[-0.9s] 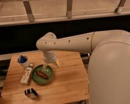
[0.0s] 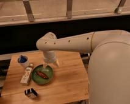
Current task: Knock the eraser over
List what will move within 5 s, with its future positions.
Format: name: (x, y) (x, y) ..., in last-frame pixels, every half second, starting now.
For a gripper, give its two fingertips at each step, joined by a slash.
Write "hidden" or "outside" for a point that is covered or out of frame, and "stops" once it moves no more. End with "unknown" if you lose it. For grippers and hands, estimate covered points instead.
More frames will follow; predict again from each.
black eraser: (31, 93) (31, 93) (31, 93) (31, 93) (31, 93) (31, 93) (31, 93) (31, 93) (31, 93) (30, 93) (25, 93)
robot's right gripper: (46, 69)/(59, 67) (46, 69)/(59, 67) (49, 69)/(56, 68) (49, 71)/(50, 71) (47, 81)/(48, 81) (46, 89)/(47, 89) (45, 92)/(46, 92) (44, 92)/(45, 92) (42, 98)/(43, 98) outside (33, 103)/(34, 103)

